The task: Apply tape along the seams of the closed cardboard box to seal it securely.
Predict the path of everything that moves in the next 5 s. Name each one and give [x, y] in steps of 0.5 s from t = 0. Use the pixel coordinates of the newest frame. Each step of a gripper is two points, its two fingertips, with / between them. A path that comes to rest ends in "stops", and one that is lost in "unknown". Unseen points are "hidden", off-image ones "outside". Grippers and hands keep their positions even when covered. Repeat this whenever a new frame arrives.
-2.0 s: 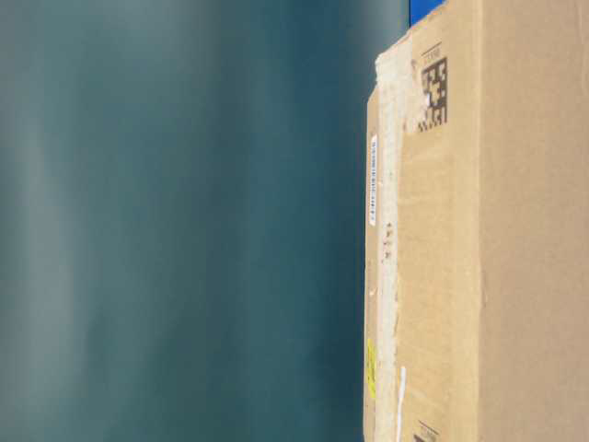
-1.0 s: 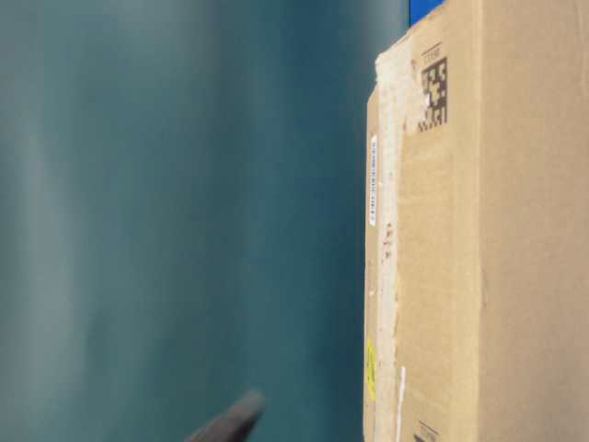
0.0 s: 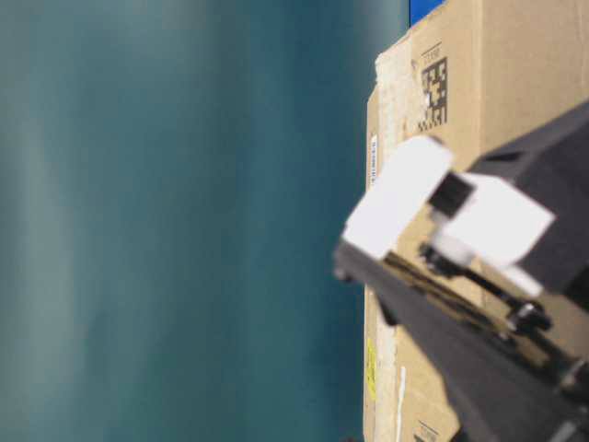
strip of tan tape: hidden hidden hidden hidden [375, 167] [315, 209] [354, 237] [375, 252] [376, 253] [377, 254] [378, 258]
left gripper: outside outside outside outside [314, 225]/[328, 246] [270, 252]/[280, 264] [313, 278]/[321, 292] [349, 295]/[356, 312] [353, 296]/[359, 314] [356, 297]/[363, 316] [364, 301]/[368, 321]
right gripper: outside outside outside outside outside outside outside [131, 37]/[140, 35] [199, 133]/[208, 130] [267, 228]/[277, 224] [357, 242]/[367, 237]

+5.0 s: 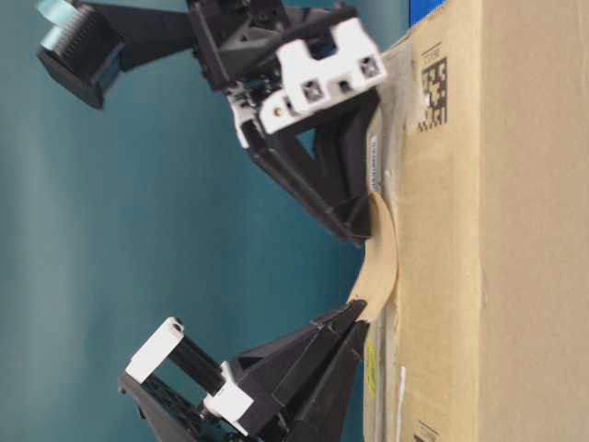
strip of tan tape: [378, 258] [376, 262] [377, 263] [385, 273] [389, 274] [397, 274] [386, 274] [383, 274] [384, 274] [391, 274] [400, 274]
left gripper: [364, 301]/[368, 321] [364, 303]/[369, 323] [365, 304]/[370, 323] [328, 271]/[387, 343] [337, 269]/[389, 344] [349, 288]/[400, 350] [257, 294]/[321, 341] [250, 286]/[281, 305] [315, 264]/[327, 271] [378, 277]/[387, 283] [387, 310]/[394, 315]
right gripper: [357, 242]/[367, 237] [375, 243]/[386, 238] [376, 243]/[387, 238] [381, 240]/[392, 235] [390, 236]/[401, 230] [394, 234]/[405, 228] [310, 220]/[321, 215] [272, 245]/[282, 241] [308, 277]/[318, 273] [362, 292]/[372, 287] [377, 263]/[386, 259]

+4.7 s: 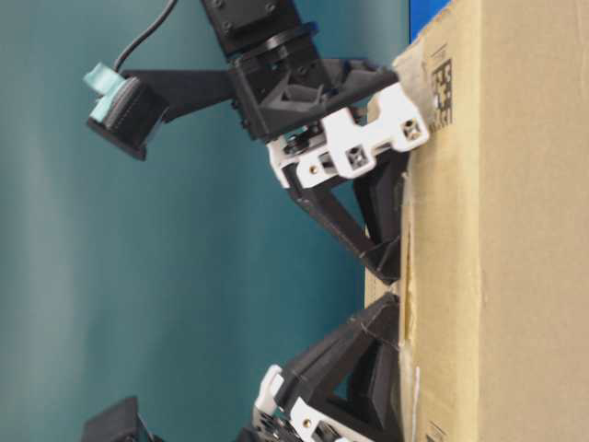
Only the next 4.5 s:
left gripper: [389, 294]/[397, 298] [385, 321]/[393, 327] [361, 331]/[371, 337] [341, 293]/[353, 301] [401, 279]/[412, 289] [408, 323]/[419, 328] [388, 351]/[400, 357] [311, 417]/[323, 422] outside outside
right gripper: [387, 284]/[397, 279] [370, 250]/[379, 245] [336, 230]/[345, 226] [318, 270]/[329, 265] [388, 311]/[399, 305] [405, 269]/[416, 264] [382, 212]/[393, 207] [265, 147]/[276, 144] outside outside

